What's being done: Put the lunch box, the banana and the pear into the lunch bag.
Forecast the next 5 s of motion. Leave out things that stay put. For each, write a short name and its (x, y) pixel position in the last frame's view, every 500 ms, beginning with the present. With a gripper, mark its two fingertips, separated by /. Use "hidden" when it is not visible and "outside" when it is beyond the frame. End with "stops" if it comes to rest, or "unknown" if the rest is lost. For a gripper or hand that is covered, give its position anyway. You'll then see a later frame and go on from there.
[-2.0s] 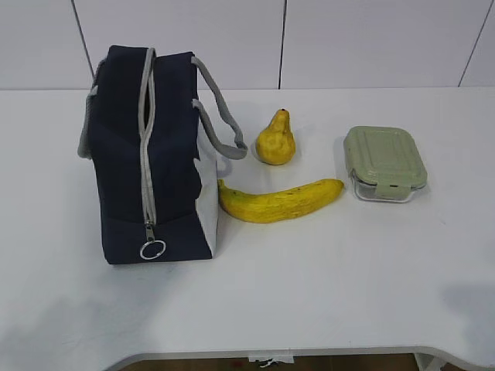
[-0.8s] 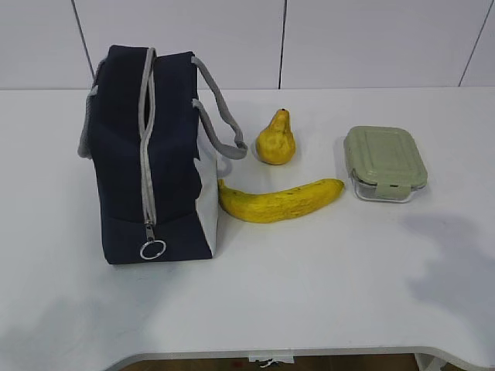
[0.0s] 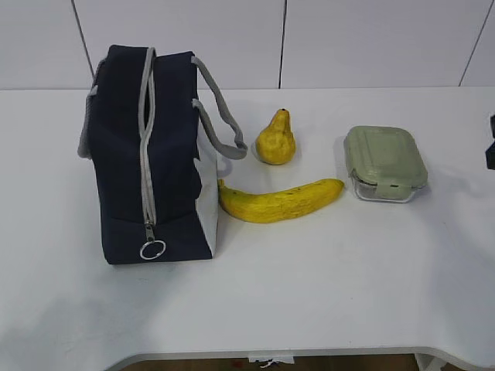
green-lidded lunch box: (385, 163) (385, 163) (385, 163) (385, 163) (385, 163) (385, 163) (385, 163) (384, 163) (382, 163) (375, 162) (375, 162)
robot's right gripper: (493, 161)/outside (493, 136)/outside (482, 128)/outside (461, 140)/(473, 158) (444, 133)/(460, 158) (429, 139)/(442, 165) (409, 140)/(421, 165) (391, 149)/(404, 172) (390, 150)/(402, 173) (391, 151)/(399, 167) (392, 151)/(399, 167)

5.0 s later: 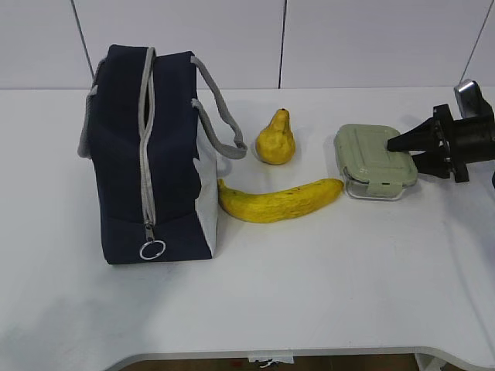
green-lidded lunch box: (375, 162) (383, 150) (392, 139) (385, 111) (332, 81) (271, 52) (241, 45) (194, 60) (177, 55) (189, 94) (177, 112)
robot's left gripper: outside outside outside outside outside (13, 104)/(37, 88) (73, 93)/(95, 78) (103, 114)/(113, 107) (109, 101)/(110, 100) (108, 105)/(109, 105) (108, 106)/(109, 105)
robot's right gripper: (392, 151)/(399, 167) (396, 149)/(406, 165) (409, 130)/(419, 147) (408, 90)/(419, 108) (351, 63)/(362, 83) (291, 29)/(303, 52) (261, 23)/(273, 48) (213, 32)/(229, 58) (200, 28)/(216, 55) (200, 61)/(217, 81) (194, 84)/(213, 101)

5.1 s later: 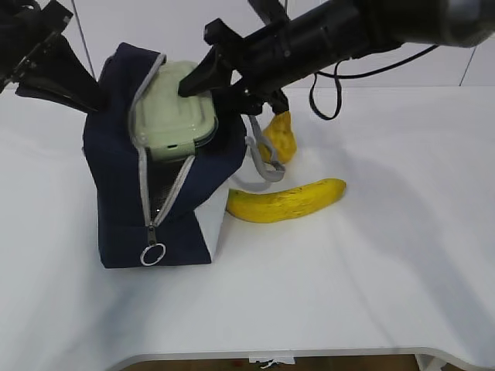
green-lidded lunch box: (174, 114) (166, 149) (161, 161) (158, 170) (156, 175) (156, 176) (156, 179) stops
navy lunch bag: (159, 158) (159, 161) (159, 163) (158, 165) (158, 166) (154, 163) (152, 161) (151, 161) stops
robot's left gripper: (108, 106)/(109, 105) (108, 106)/(109, 105) (104, 110)/(105, 109) (103, 111)/(104, 110) (102, 112)/(103, 111) (99, 114)/(100, 114) (96, 114)/(97, 114) (93, 117)/(94, 116) (92, 118)/(93, 117) (87, 121)/(88, 121) (82, 125)/(83, 124)
robot's right gripper: (185, 92)/(204, 109) (177, 138)/(195, 152) (177, 151)/(195, 164) (179, 162)/(197, 176) (170, 156)/(194, 175) (194, 138)/(222, 147) (216, 94)/(247, 98) (279, 95)/(315, 92) (310, 123)/(338, 106) (313, 149)/(327, 124) (311, 183)/(305, 156)

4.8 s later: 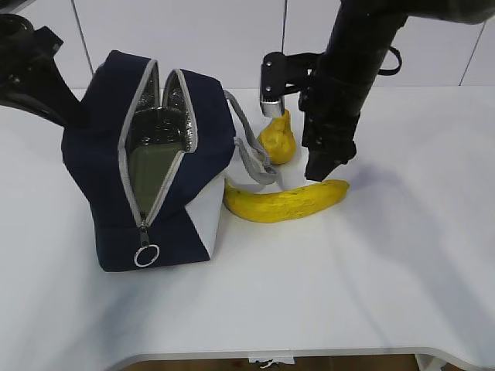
yellow banana: (284, 204) (284, 204) (284, 204) (284, 204) (288, 204) (289, 205) (289, 205) (291, 207) (304, 197) (318, 164) (297, 116)
robot's right gripper: (313, 175)/(309, 147) (305, 190)/(297, 163) (300, 203)/(292, 177) (293, 213)/(285, 187) (294, 224)/(286, 198) (296, 229)/(287, 204) (292, 229)/(285, 204) (290, 224)/(286, 209) (290, 210)/(292, 197) (295, 176)/(301, 163) (337, 111)/(343, 95)

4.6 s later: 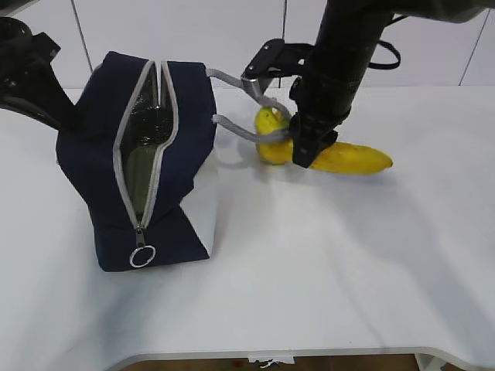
yellow banana: (321, 152) (288, 102) (255, 52) (221, 20) (187, 61) (152, 102) (142, 120) (139, 133) (135, 141) stops
robot's left gripper: (80, 126)/(81, 125) (80, 126)/(81, 125) (90, 119)/(91, 119) (92, 118)/(93, 117) (92, 118)/(93, 117) (92, 118)/(93, 117) (92, 118)/(93, 117) (92, 118)/(93, 117) (88, 121)/(89, 120) stops
robot's right gripper: (300, 163)/(306, 150) (354, 93)/(362, 75) (334, 47)/(353, 36) outside (118, 5)/(136, 25) (120, 68)/(136, 80) (140, 112)/(162, 119) (158, 91)/(191, 95) (248, 80)/(282, 73) (257, 88)/(290, 84) (266, 102)/(297, 102)

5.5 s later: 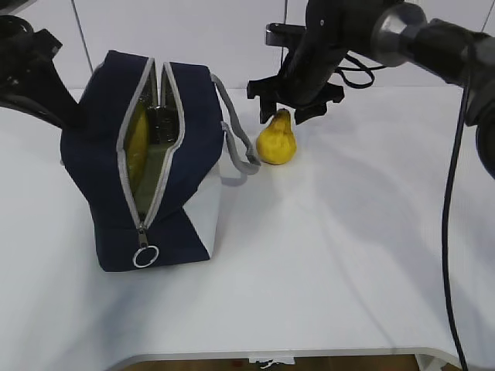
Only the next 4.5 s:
yellow pear: (276, 141) (278, 143) (285, 119) (271, 62) (202, 23) (153, 85) (162, 131) (159, 155) stops
robot's right gripper: (266, 119)/(296, 120) (272, 125)/(291, 125) (283, 106)/(301, 105) (273, 28)/(292, 31) outside (144, 58)/(162, 68) (153, 92)/(179, 102) (166, 31)/(199, 43) (209, 93)/(241, 97) (202, 118)/(229, 122)

